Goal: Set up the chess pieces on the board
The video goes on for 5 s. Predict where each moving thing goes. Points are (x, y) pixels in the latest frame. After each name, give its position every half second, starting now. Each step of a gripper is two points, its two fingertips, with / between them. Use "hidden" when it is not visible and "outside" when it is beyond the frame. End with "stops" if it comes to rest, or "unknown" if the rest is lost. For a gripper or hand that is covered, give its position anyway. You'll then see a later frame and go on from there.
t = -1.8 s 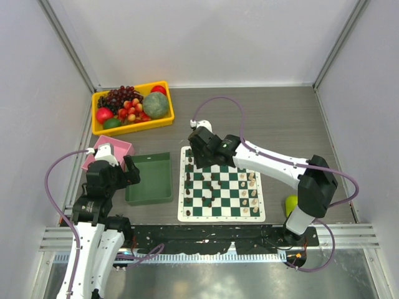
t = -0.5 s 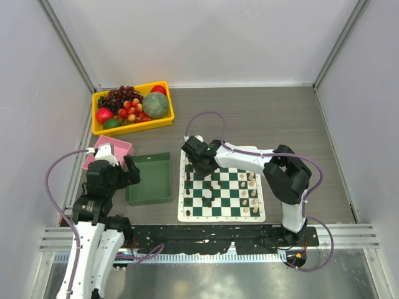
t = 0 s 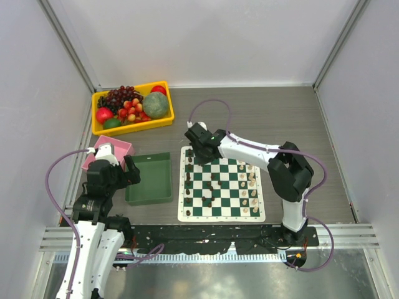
black chess pawn: (201, 164) (198, 153) (198, 152) (198, 151) (198, 151) (198, 151) (198, 151) (198, 151) (198, 151) (198, 151) hidden
robot's right gripper: (201, 163)/(204, 162) (197, 152)/(200, 151) (198, 152)/(200, 151) (196, 150)/(199, 149) (194, 150)/(202, 148) (209, 165)/(217, 163) (208, 171)/(215, 169) (209, 173)/(214, 171) stops

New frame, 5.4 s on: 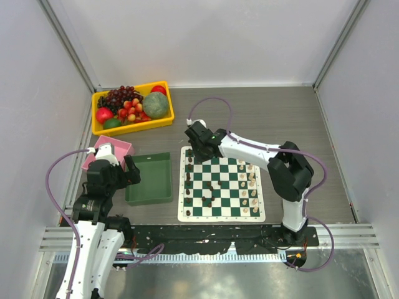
robot's right gripper: (199, 160)/(201, 159) (198, 160)/(200, 160) (199, 159)/(201, 159) (198, 159)/(200, 158) (197, 159)/(201, 158) (198, 157)/(206, 154) (218, 179)/(226, 177) (216, 181)/(224, 179) (215, 181)/(221, 179) (217, 183)/(221, 182) (215, 178)/(217, 177)

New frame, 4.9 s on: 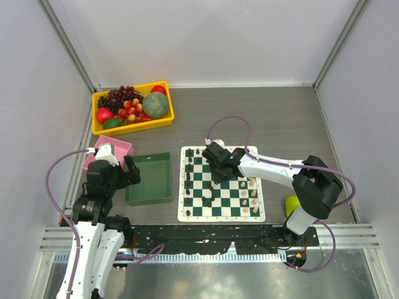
black chess pawn: (216, 183) (202, 169) (198, 168) (198, 168) (198, 168) (198, 168) (198, 168) (198, 168) (198, 168) hidden hidden
black chess pawn: (209, 184) (209, 184) (209, 184) (209, 184) (209, 184) (209, 184) (209, 184) (209, 184) (208, 183) (203, 179) (199, 177)
robot's right gripper: (216, 181)/(219, 180) (201, 166)/(203, 165) (197, 166)/(200, 165) (197, 166)/(200, 165) (196, 168)/(202, 166) (201, 167)/(208, 164) (203, 179)/(210, 177) (205, 182)/(210, 181) (207, 183)/(209, 181) (203, 180)/(205, 179) (199, 176)/(201, 175)

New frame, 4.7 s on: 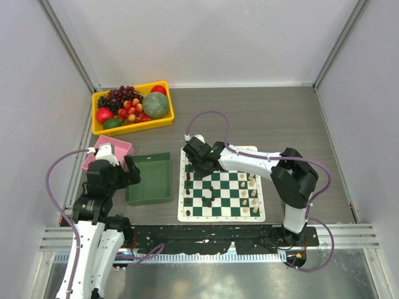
black chess pawn: (211, 188) (211, 188) (211, 188) (211, 188) (211, 188) (211, 188) (211, 189) (205, 188) (200, 186) (199, 184) hidden
robot's right gripper: (199, 176)/(201, 175) (197, 174)/(200, 173) (196, 175)/(200, 173) (198, 174)/(205, 171) (208, 185)/(215, 182) (208, 187)/(213, 185) (210, 189)/(213, 188) (201, 185)/(203, 183) (198, 184)/(200, 183) (197, 185)/(201, 183) (198, 183)/(205, 180)

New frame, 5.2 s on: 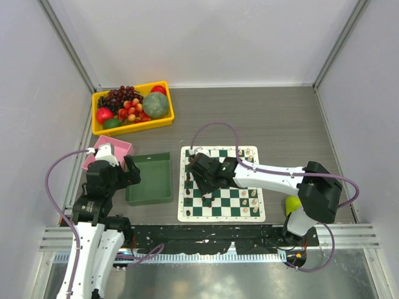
robot's right gripper: (200, 191)/(208, 187) (200, 200)/(206, 196) (201, 197)/(203, 196) (197, 194)/(200, 192) (197, 193)/(200, 192) (197, 193)/(199, 191) (196, 194)/(201, 191) (207, 194)/(215, 191) (210, 197)/(215, 194) stops

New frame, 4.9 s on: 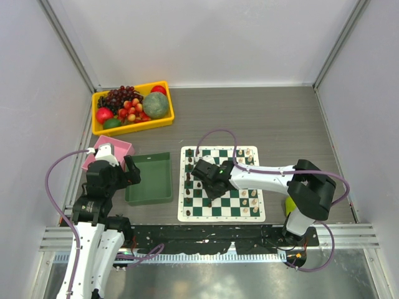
black chess pawn: (212, 198) hidden (200, 201) (198, 201) (198, 201) (198, 201) (198, 201) (198, 201) (198, 201) hidden hidden
black chess pawn: (209, 204) (209, 204) (209, 204) (209, 204) (209, 204) (209, 204) (209, 204) (209, 206) (207, 208) (203, 210) (199, 211)
robot's right gripper: (211, 197)/(214, 196) (203, 195)/(205, 194) (198, 199)/(201, 197) (197, 200)/(199, 199) (196, 201)/(200, 199) (199, 199)/(205, 195) (205, 201)/(211, 197) (207, 204)/(212, 201) (208, 206)/(210, 204) (198, 209)/(200, 207) (198, 211)/(199, 209)

